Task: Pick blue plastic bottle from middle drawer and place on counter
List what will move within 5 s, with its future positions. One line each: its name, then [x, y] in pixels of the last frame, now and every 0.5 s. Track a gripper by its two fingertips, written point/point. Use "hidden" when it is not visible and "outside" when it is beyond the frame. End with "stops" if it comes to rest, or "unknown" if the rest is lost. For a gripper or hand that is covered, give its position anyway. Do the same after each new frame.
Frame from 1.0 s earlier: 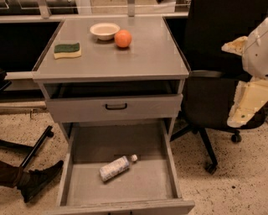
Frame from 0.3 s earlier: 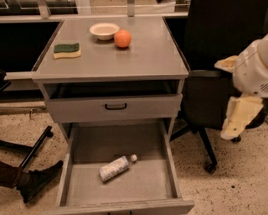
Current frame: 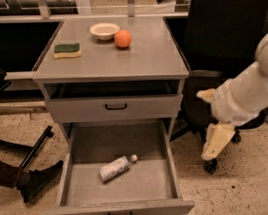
robot gripper: [197, 95]/[204, 158] [175, 115]/[182, 172] [172, 116]/[179, 173] [153, 124]/[160, 175] [135, 129]/[140, 175] [127, 133]/[132, 177] [119, 137]/[125, 179] [111, 144]/[119, 183] [105, 155]/[115, 190] [104, 159]/[111, 187] [105, 161]/[110, 182]

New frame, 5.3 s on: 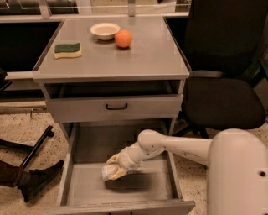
blue plastic bottle: [120, 169] [120, 157] [117, 142] [115, 128] [113, 94] [116, 67] [115, 53] [113, 50] stops
robot gripper: [106, 163]/[110, 179] [105, 151]/[109, 167] [100, 136]/[105, 153] [98, 122]/[103, 141] [93, 88]/[100, 109] [96, 60]/[104, 82] [95, 45]/[103, 67] [94, 42]/[101, 62] [96, 42]/[102, 62] [96, 41]/[102, 61] [96, 32]/[104, 67]

